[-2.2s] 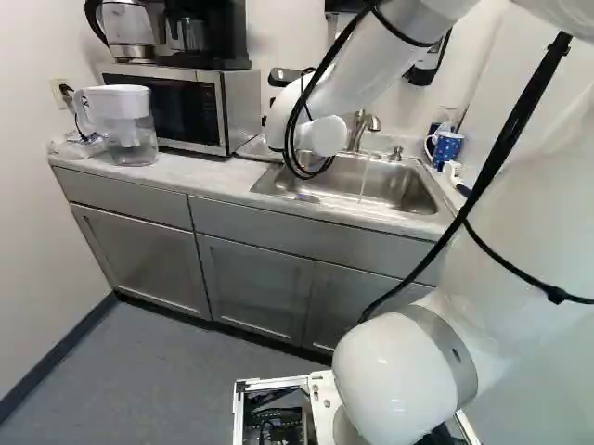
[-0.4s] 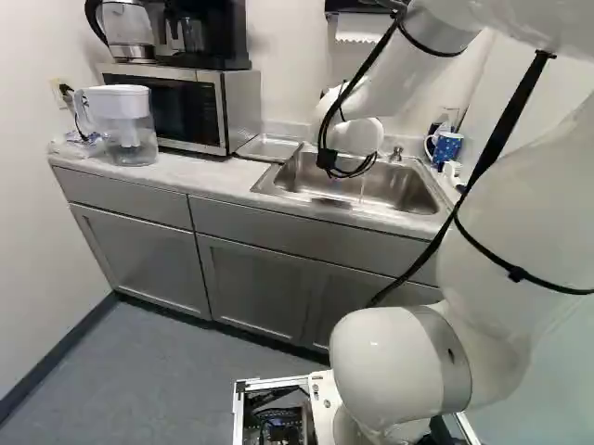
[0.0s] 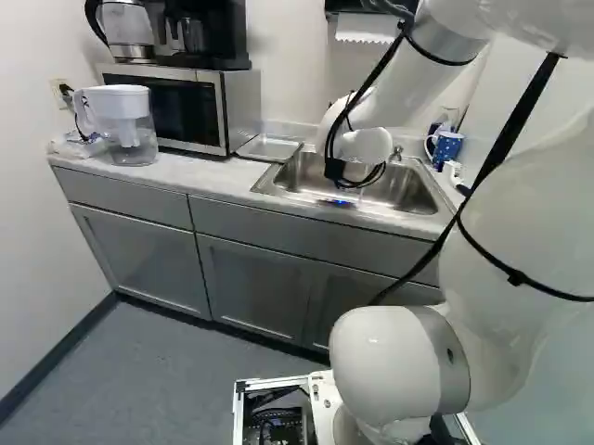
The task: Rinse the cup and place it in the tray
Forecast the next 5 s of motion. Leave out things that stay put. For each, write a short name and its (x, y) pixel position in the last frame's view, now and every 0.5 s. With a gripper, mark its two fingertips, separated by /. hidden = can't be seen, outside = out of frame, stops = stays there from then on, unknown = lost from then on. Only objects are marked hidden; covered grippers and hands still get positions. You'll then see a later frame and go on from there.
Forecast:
black plastic cup: (338, 157) (353, 161) (365, 165) stops
black robot gripper: (328, 146)/(353, 149) (343, 150)/(368, 155) (355, 154)/(380, 159) stops

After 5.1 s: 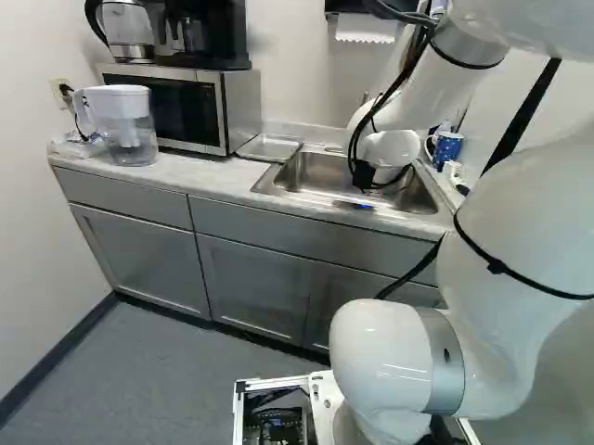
black plastic cup: (368, 166) (368, 166) (368, 166) (368, 166) (368, 166) (368, 166) (365, 166) (356, 166) (343, 163) (332, 154) (328, 144)
black robot gripper: (357, 155)/(382, 159) (357, 155)/(382, 159) (357, 155)/(382, 159) (357, 155)/(382, 159) (357, 155)/(382, 159) (357, 155)/(382, 159) (355, 155)/(380, 159) (346, 154)/(371, 159) (333, 151)/(358, 155) (322, 143)/(347, 146) (318, 133)/(342, 136)

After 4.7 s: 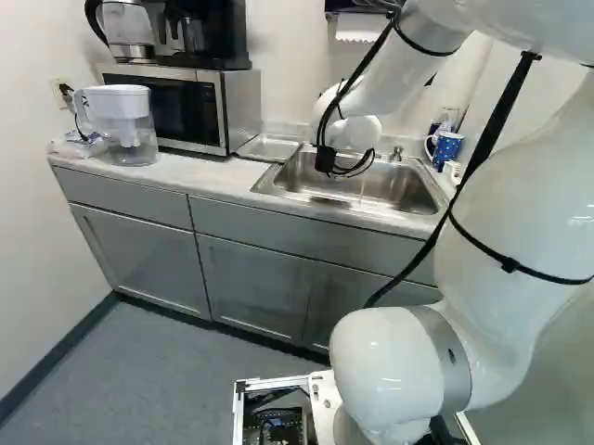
black plastic cup: (329, 149) (328, 140) (329, 134) (329, 130) (328, 130) (327, 129) (327, 127) stops
black robot gripper: (318, 138)/(343, 142) (318, 129)/(342, 133) (319, 122)/(343, 126) (320, 118)/(343, 123) (322, 116)/(343, 128) (325, 114)/(341, 131) (329, 112)/(339, 134) (335, 112)/(335, 135) (339, 114)/(331, 136) (341, 116)/(328, 136) (343, 118)/(326, 136)

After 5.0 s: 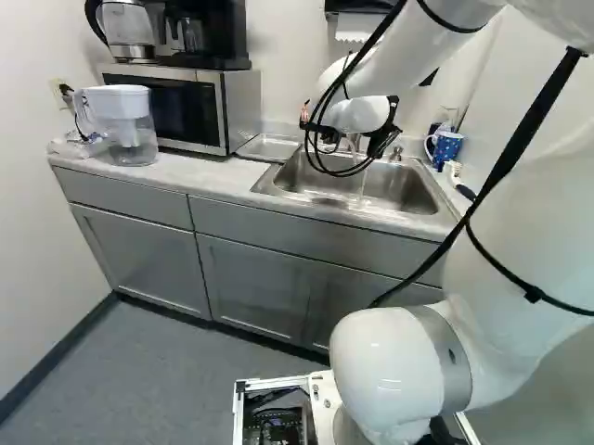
black robot gripper: (343, 118)/(326, 136) (343, 118)/(325, 136) (343, 119)/(325, 136) (343, 119)/(326, 136) (340, 116)/(329, 136) (338, 113)/(332, 135) (331, 111)/(338, 134) (326, 113)/(340, 133) (322, 116)/(343, 130) (320, 118)/(343, 126) (319, 118)/(343, 122)

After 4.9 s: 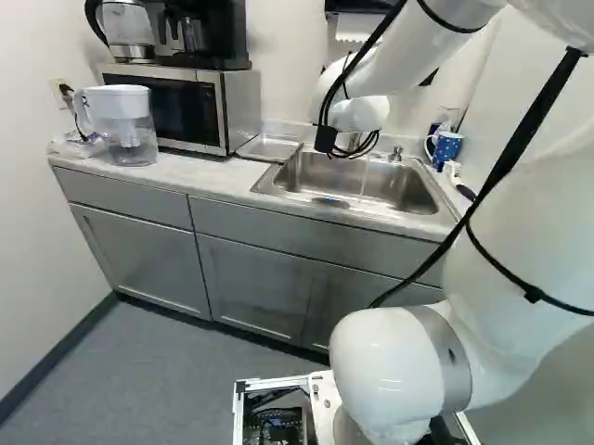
black plastic cup: (329, 130) (328, 128) (315, 117) (300, 113) (288, 118) (281, 125) (281, 132) stops
black robot gripper: (319, 119)/(343, 122) (317, 118)/(342, 121) (304, 108)/(328, 111) (290, 105)/(312, 108) (278, 110)/(300, 112) (271, 118)/(292, 120) (270, 124)/(291, 125) (268, 126)/(292, 128) (267, 122)/(295, 125) (266, 118)/(299, 121) (269, 108)/(302, 111)

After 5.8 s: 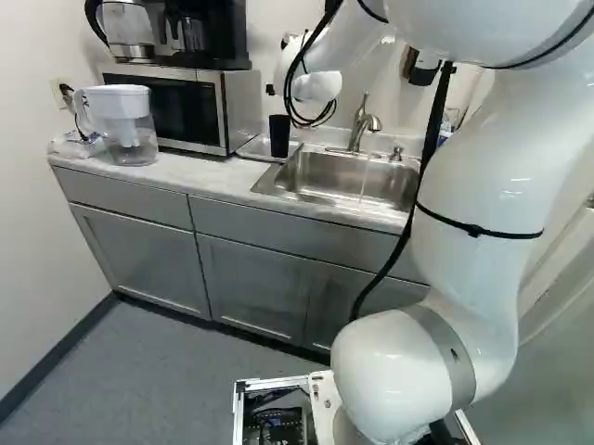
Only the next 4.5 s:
black robot gripper: (274, 94)/(308, 96) (285, 89)/(319, 93) (298, 86)/(332, 91) (309, 83)/(344, 88) (321, 80)/(355, 85) (332, 77)/(367, 83) (333, 79)/(367, 84) stops

